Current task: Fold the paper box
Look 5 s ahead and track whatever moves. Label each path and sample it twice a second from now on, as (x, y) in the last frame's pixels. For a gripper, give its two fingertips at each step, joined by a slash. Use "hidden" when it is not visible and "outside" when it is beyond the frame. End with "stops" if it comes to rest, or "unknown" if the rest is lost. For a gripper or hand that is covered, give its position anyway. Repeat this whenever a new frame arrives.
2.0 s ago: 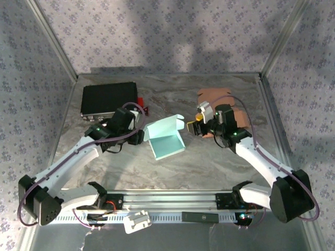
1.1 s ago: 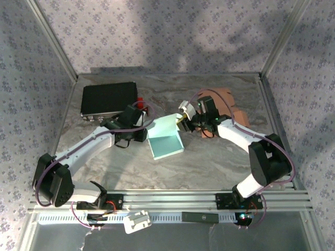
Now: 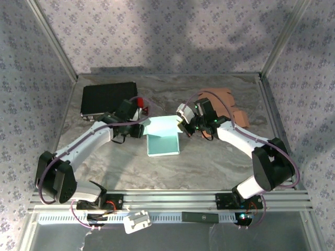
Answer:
mint green paper box: (163, 135) (163, 135) (161, 129) (159, 124) (157, 120) (155, 123) (155, 124) (156, 125) (157, 127) (159, 131) (160, 133)
robot's left gripper: (131, 129)/(140, 131) (136, 126)/(143, 129) (142, 128)/(143, 128) (143, 124)/(143, 124) (141, 114)/(142, 114) (141, 117)/(142, 117) (141, 119)/(141, 119) (142, 122)/(143, 122) (143, 125)/(143, 125) (144, 128)/(145, 128) (147, 129)/(147, 129)
robot's right gripper: (178, 125)/(178, 125) (178, 125)/(178, 124) (178, 125)/(178, 125) (173, 116)/(173, 116) (169, 109)/(169, 109) (168, 114)/(168, 114) (166, 112)/(166, 112) (168, 116)/(168, 116) (168, 119)/(169, 119) (163, 125)/(172, 122) (159, 131)/(174, 129)

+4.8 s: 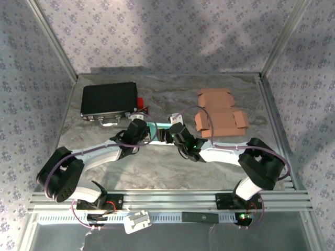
mint green paper box: (160, 133) (161, 133) (162, 133) (163, 134) (163, 134) (164, 130) (166, 129) (167, 130) stops
robot's left gripper: (146, 129)/(146, 129) (148, 129)/(148, 129) (149, 129)/(149, 129) (150, 130)/(150, 130) (150, 132)/(150, 132) (146, 136)/(154, 136) (139, 133)/(147, 131) (146, 138)/(153, 136) (147, 120)/(154, 119) (151, 122)/(157, 123) (145, 125)/(153, 125)
robot's right gripper: (159, 129)/(173, 126) (161, 133)/(177, 131) (166, 132)/(181, 133) (174, 125)/(181, 135) (167, 122)/(169, 128) (170, 126)/(170, 126) (172, 130)/(172, 131) (176, 136)/(176, 136) (180, 134)/(185, 144) (174, 136)/(181, 147) (177, 136)/(186, 145)

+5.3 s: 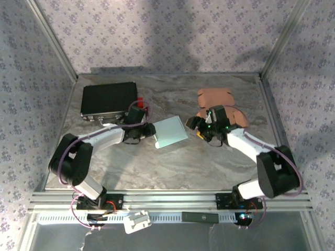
mint green paper box: (170, 132) (173, 130) (173, 130) (173, 129) (172, 127) (170, 124) (169, 124) (168, 127) (166, 130) (167, 132) (168, 135)
robot's left gripper: (147, 133)/(153, 131) (151, 134)/(156, 131) (154, 132)/(159, 129) (154, 132)/(159, 128) (157, 129)/(157, 128) (155, 128)/(155, 128) (145, 128)/(152, 125) (142, 136)/(146, 125) (152, 142)/(152, 125) (155, 139)/(154, 129) (151, 142)/(150, 134)
robot's right gripper: (187, 126)/(196, 134) (180, 122)/(191, 128) (180, 122)/(190, 128) (180, 123)/(190, 130) (179, 123)/(189, 130) (176, 121)/(182, 127) (177, 118)/(180, 124) (178, 123)/(180, 130) (175, 126)/(176, 133) (176, 128)/(177, 136) (177, 127)/(179, 137)

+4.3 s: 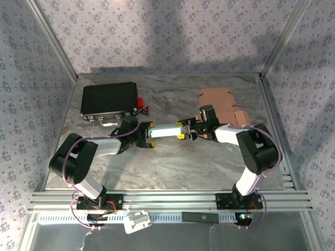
mint green paper box: (166, 131) (169, 135) (168, 135) (166, 130) (164, 126) (163, 124) (163, 123) (163, 124) (164, 130) (164, 138) (163, 138)
robot's left gripper: (155, 141)/(154, 127) (152, 141)/(151, 132) (150, 146)/(149, 131) (131, 122)/(141, 109) (145, 120)/(159, 129) (152, 115)/(160, 129) (157, 116)/(162, 127) (157, 119)/(161, 128) (159, 125)/(162, 132) (159, 136)/(161, 143) (156, 134)/(159, 144)
robot's right gripper: (176, 126)/(177, 134) (177, 127)/(179, 138) (178, 127)/(179, 137) (177, 121)/(178, 130) (174, 115)/(175, 124) (174, 113)/(175, 122) (174, 113)/(175, 121) (174, 113)/(175, 122) (190, 103)/(192, 118) (195, 122)/(203, 125) (183, 134)/(191, 130)

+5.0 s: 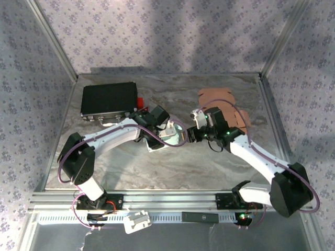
robot's left gripper: (156, 134)/(159, 144) (155, 131)/(159, 141) (155, 132)/(160, 142) (155, 133)/(160, 142) (154, 133)/(159, 142) (155, 133)/(160, 141) (153, 130)/(160, 139) (135, 128)/(145, 133) (133, 138)/(140, 141) (138, 136)/(142, 138) (141, 136)/(141, 136)
robot's right gripper: (183, 134)/(191, 130) (176, 128)/(182, 124) (177, 129)/(180, 127) (177, 129)/(177, 129) (175, 129)/(175, 129) (173, 129)/(173, 129) (174, 130)/(174, 130) stops

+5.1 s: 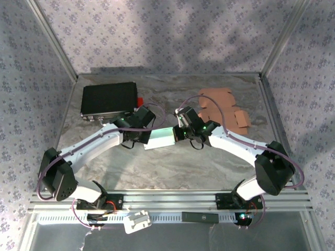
robot's right gripper: (175, 132)/(175, 132) (176, 132)/(176, 132) (176, 132)/(176, 132) (176, 132)/(176, 131) (176, 131)/(176, 131) (176, 132)/(177, 132) (177, 135)/(190, 137) (177, 128)/(186, 142) (176, 128)/(181, 144) (175, 129)/(178, 141) (175, 130)/(178, 140)

